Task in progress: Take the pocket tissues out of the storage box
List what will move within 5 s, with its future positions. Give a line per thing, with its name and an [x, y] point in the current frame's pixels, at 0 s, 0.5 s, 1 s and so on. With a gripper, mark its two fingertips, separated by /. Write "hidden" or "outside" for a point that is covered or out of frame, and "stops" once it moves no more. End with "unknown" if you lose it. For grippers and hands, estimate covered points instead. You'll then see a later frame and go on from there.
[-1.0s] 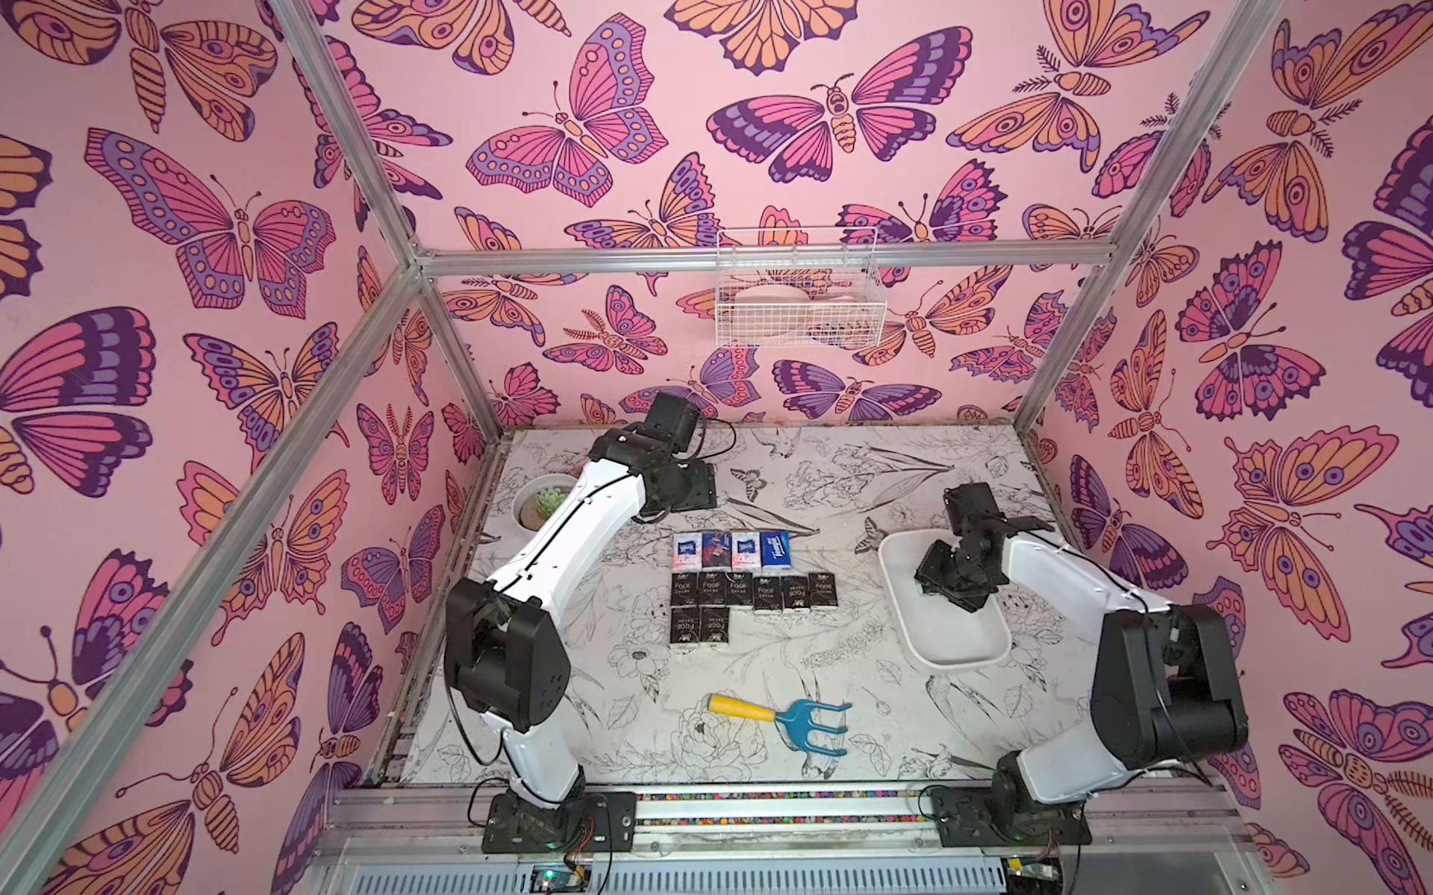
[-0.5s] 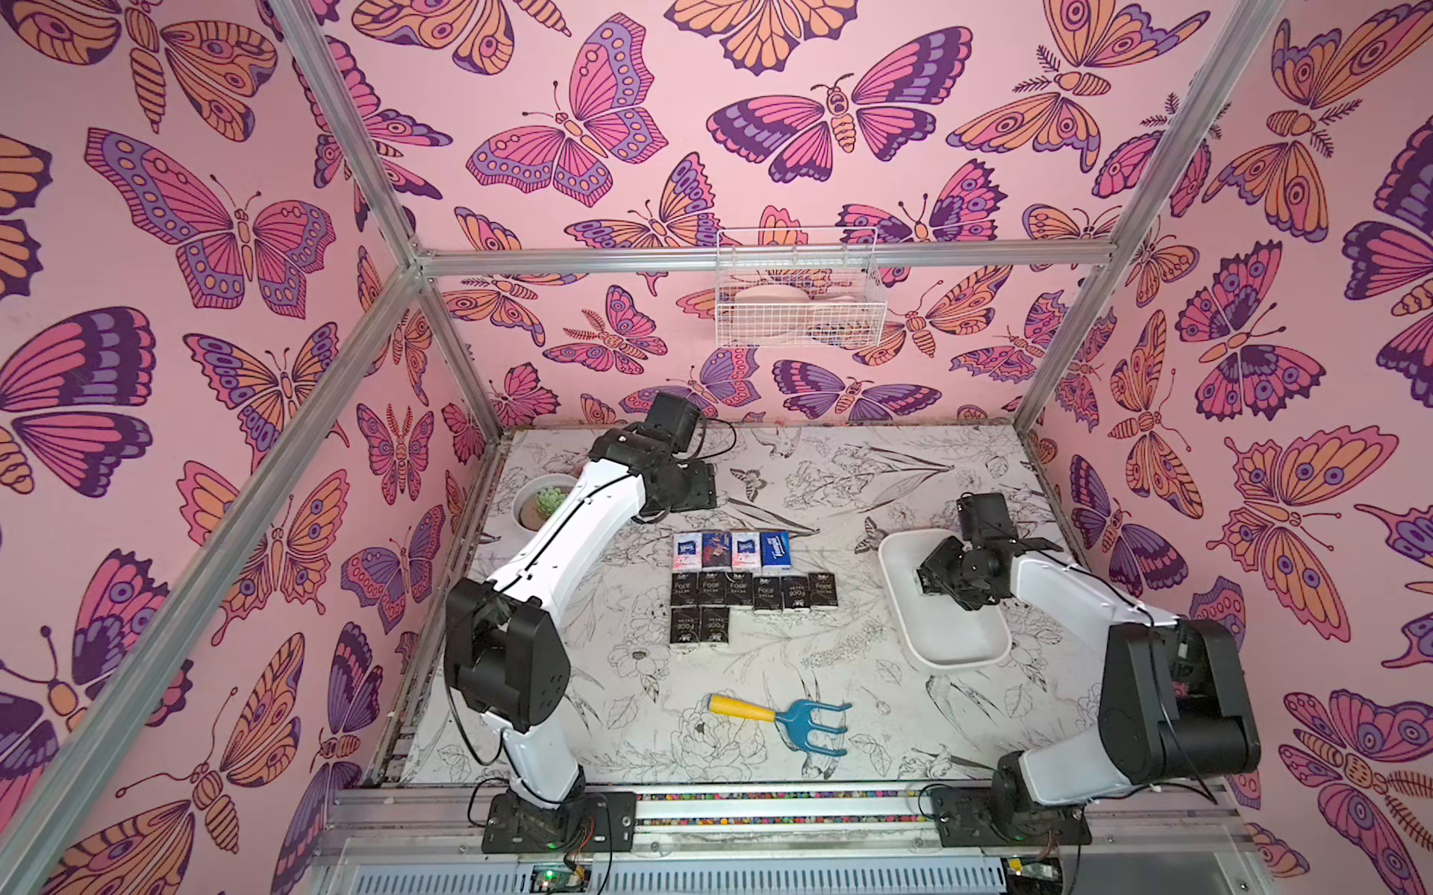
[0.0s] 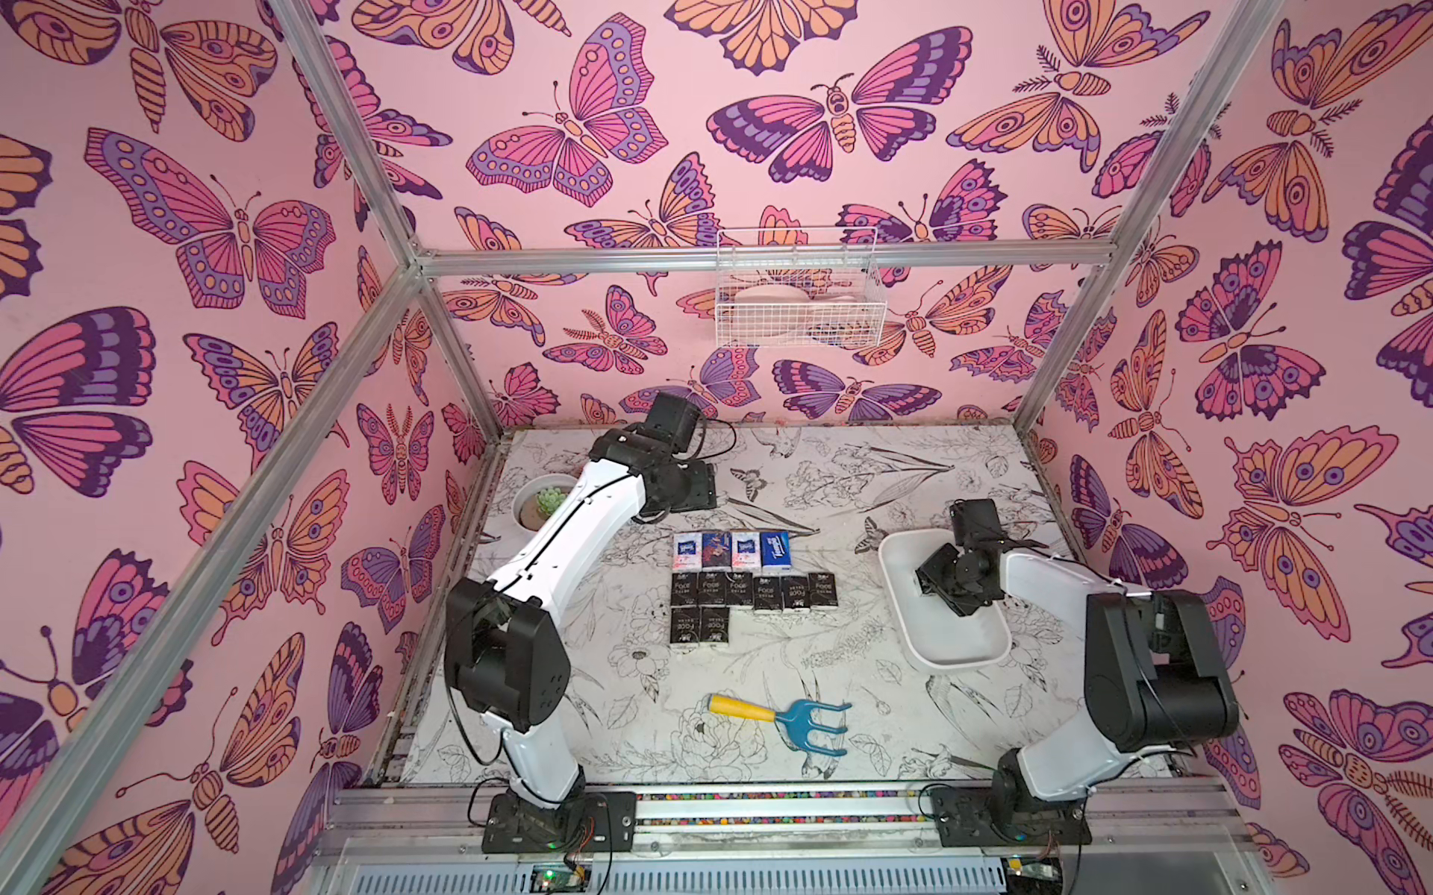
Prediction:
black pocket tissue pack: [929, 580] [929, 580] [934, 573] [862, 555] [757, 626] [757, 632] [757, 631] [746, 626] stops
robot's right gripper: [924, 576]/[946, 598] [928, 577]/[940, 590] [939, 575]/[945, 580] [863, 561]/[870, 563] [769, 630]/[778, 631] [756, 631]/[776, 633] [760, 635]/[773, 637] [749, 630]/[763, 632] stops

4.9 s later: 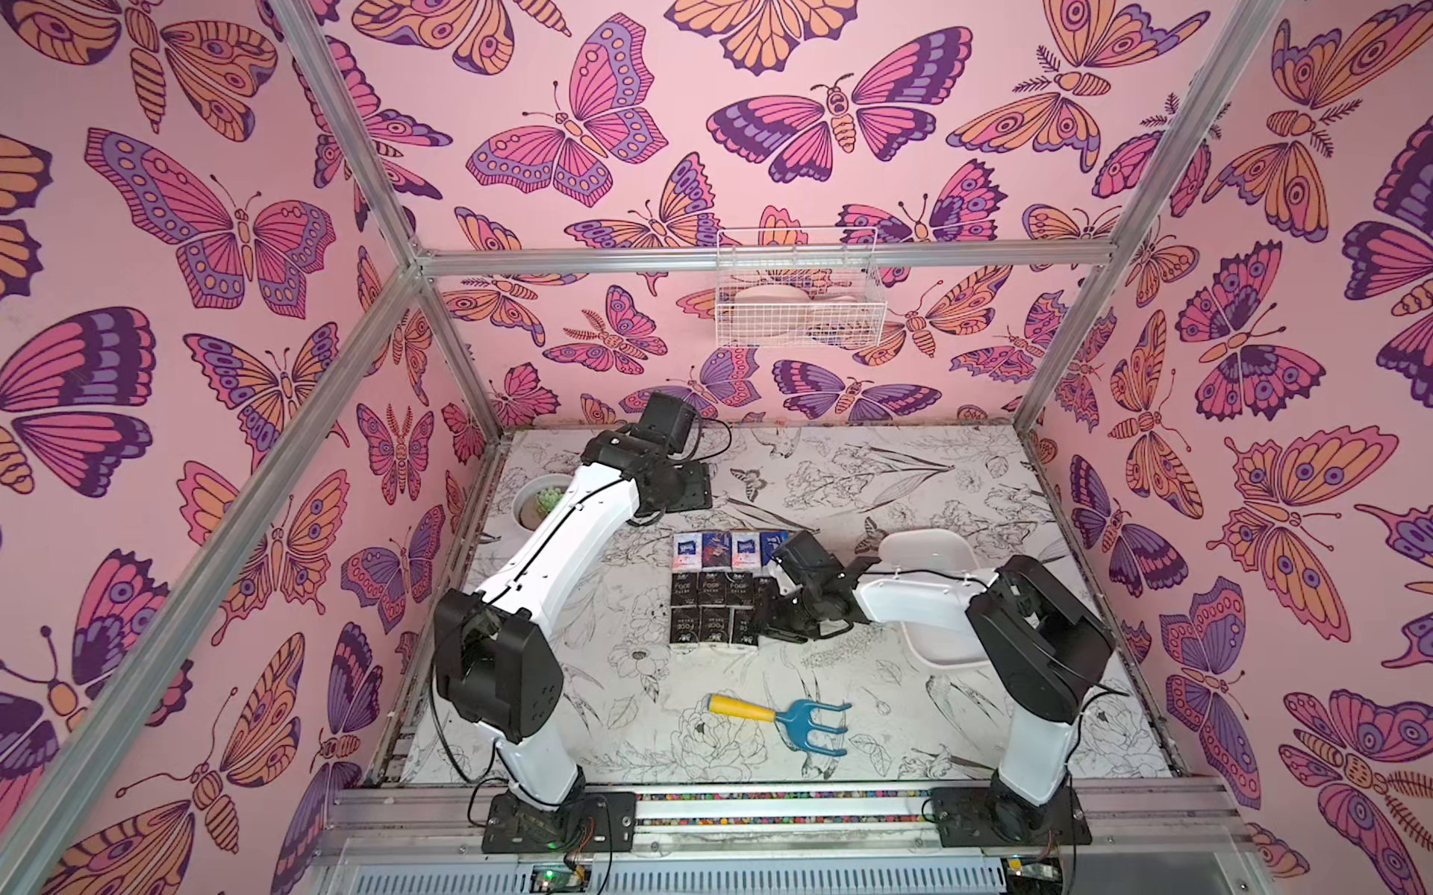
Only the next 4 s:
robot's left gripper: [662, 501]/[705, 496] [662, 501]/[705, 496] [661, 501]/[703, 495] [658, 502]/[701, 497] [654, 502]/[698, 497] [594, 531]/[651, 524] [544, 543]/[601, 533] [552, 561]/[607, 556] [559, 558]/[613, 554]
robot's right gripper: [748, 630]/[765, 634] [746, 627]/[763, 631] [754, 608]/[789, 610] [894, 554]/[931, 565] [918, 577]/[963, 587] [957, 549]/[1010, 558] [969, 541]/[1021, 553] [960, 543]/[1010, 555] [955, 542]/[1011, 554]

